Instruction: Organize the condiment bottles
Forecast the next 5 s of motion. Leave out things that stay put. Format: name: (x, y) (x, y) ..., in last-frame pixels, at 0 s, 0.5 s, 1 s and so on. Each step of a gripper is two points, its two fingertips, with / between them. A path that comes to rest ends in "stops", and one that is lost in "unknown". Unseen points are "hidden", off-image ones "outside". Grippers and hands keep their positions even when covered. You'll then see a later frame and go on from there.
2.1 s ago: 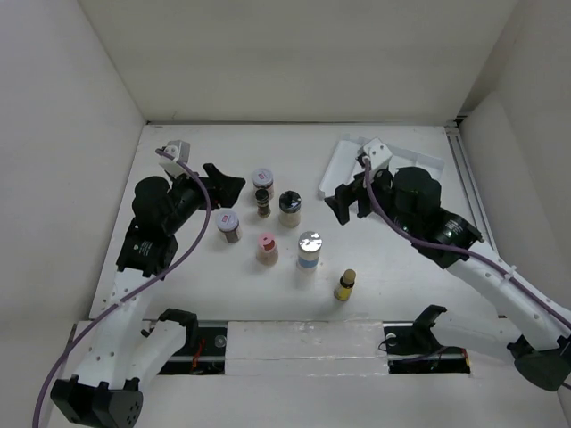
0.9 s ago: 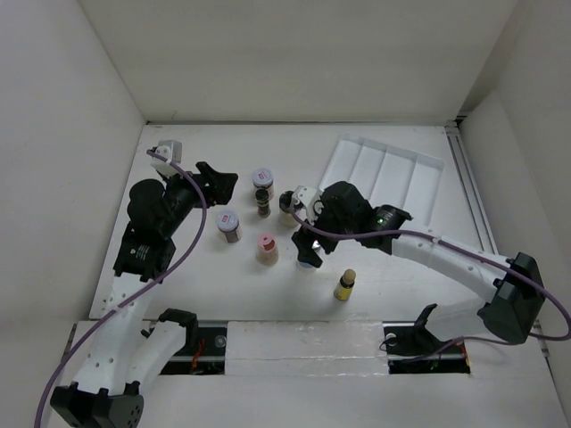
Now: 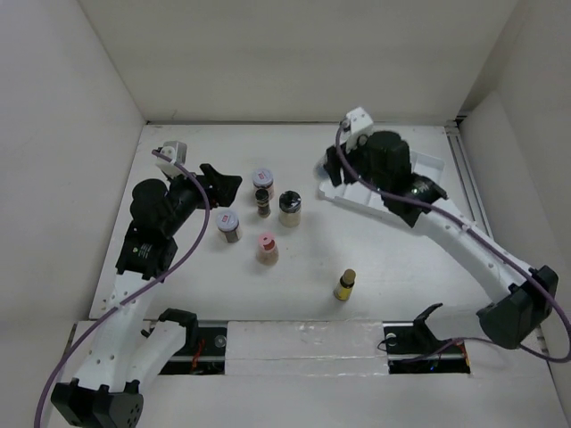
blue-label shaker with silver lid: (330, 166) (352, 129) stops
glass jar with black lid: (290, 209) (290, 209) (290, 209) (290, 209) (290, 209) (289, 209) (289, 207) (305, 196) (336, 175) (367, 153) (374, 148)
robot's right gripper: (326, 165)/(346, 154) (346, 134)/(364, 129) (347, 134)/(364, 129) (341, 127)/(365, 120) (292, 194)/(311, 173) (278, 214)/(294, 193) (278, 207)/(295, 190) (297, 187)/(313, 175) (364, 143)/(383, 140) (369, 141)/(390, 139) (344, 123)/(347, 122)

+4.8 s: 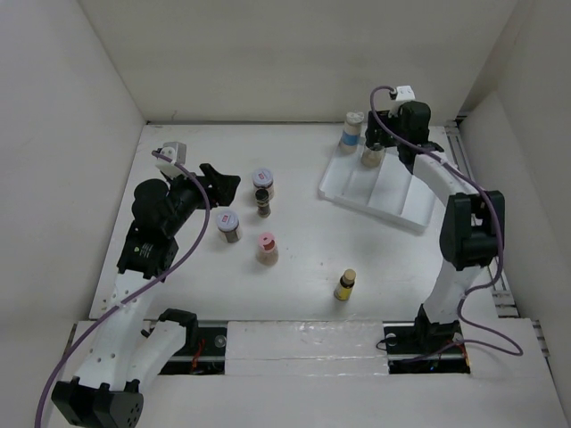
small dark spice bottle: (262, 203) (262, 203) (262, 203) (271, 198) (325, 167) (343, 165) stops
yellow-label bottle: (345, 284) (345, 284) (345, 284) (345, 284) (345, 284) (345, 284) (345, 284) (345, 284) (345, 284) (347, 281) (366, 220)
robot's left gripper: (211, 176)/(238, 176) (189, 180)/(217, 171) (185, 181)/(212, 170) (188, 181)/(215, 171) (193, 180)/(220, 171) (195, 179)/(222, 171) (196, 179)/(223, 171) stops
robot's right gripper: (366, 133)/(393, 129) (260, 188)/(275, 172) (255, 202)/(270, 186) (259, 200)/(267, 191) (336, 136)/(349, 131) (335, 164)/(351, 158) (330, 168)/(356, 157) (346, 252)/(370, 231) (344, 283)/(361, 266) (342, 276)/(350, 269) (361, 183)/(371, 178)

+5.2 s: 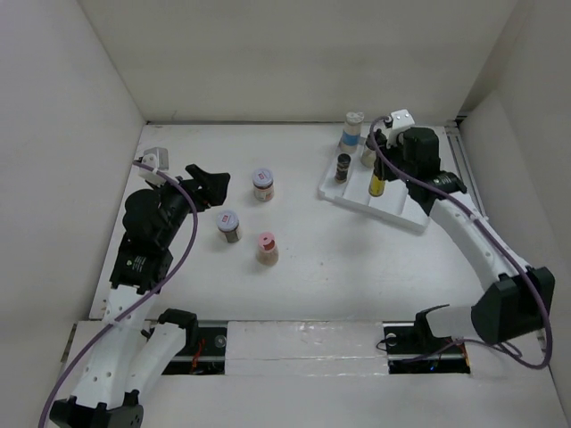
yellow-label bottle: (379, 178) (372, 168) (363, 168) stops
pink-capped bottle: (267, 249) (267, 249) (267, 249) (267, 249) (267, 249) (270, 239) (334, 184) (403, 141) (405, 155) (400, 159) hidden
robot's right gripper: (375, 163)/(385, 160) (372, 150)/(381, 148) (358, 154)/(372, 151) (335, 152)/(348, 146) (266, 253)/(277, 227) (260, 243)/(268, 229) (339, 151)/(357, 142) (410, 145)/(427, 148) (401, 148)/(417, 150) (395, 147)/(418, 150) (309, 145)/(322, 137)

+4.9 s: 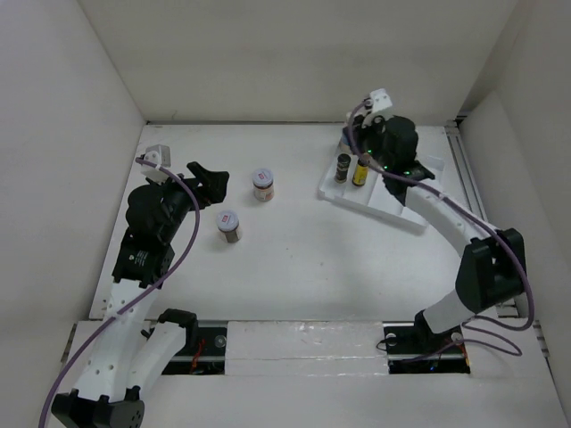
white-lidded jar with orange label: (263, 185) (263, 185) (259, 184) (267, 181) (327, 123) (421, 157) (435, 173) (428, 170) stops
robot's left gripper: (197, 177)/(226, 172) (195, 177)/(223, 172) (195, 177)/(224, 172) (195, 177)/(224, 172) (195, 177)/(223, 172) (201, 178)/(229, 173) (203, 178)/(231, 174) (203, 178)/(231, 174) (203, 178)/(232, 174) (174, 178)/(203, 169) (174, 180)/(204, 171)
robot's right gripper: (345, 129)/(348, 128) (266, 193)/(284, 175) (252, 185)/(265, 170) (256, 184)/(268, 171) (325, 118)/(346, 104) (419, 141)/(443, 139) (434, 158)/(455, 162) (428, 157)/(447, 161) (427, 134)/(456, 139) (266, 198)/(282, 178) (223, 231)/(235, 209)

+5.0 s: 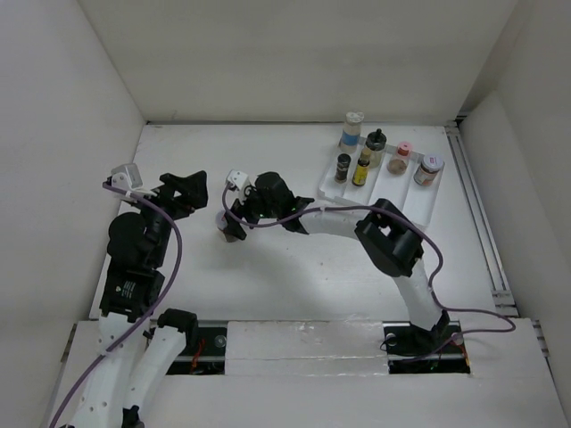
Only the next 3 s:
white-lidded jar with dark contents: (228, 226) (241, 226) (383, 166) (420, 200) (420, 200) (421, 203) hidden
robot's left gripper: (174, 180)/(204, 171) (178, 181)/(207, 172) (191, 178)/(220, 173) (195, 177)/(224, 172) (197, 177)/(225, 172) stops
robot's right gripper: (223, 231)/(235, 208) (233, 227)/(243, 210) (390, 159)/(415, 157) (413, 185)/(434, 190) (420, 184)/(440, 191) (419, 180)/(444, 190) (372, 145)/(401, 139)

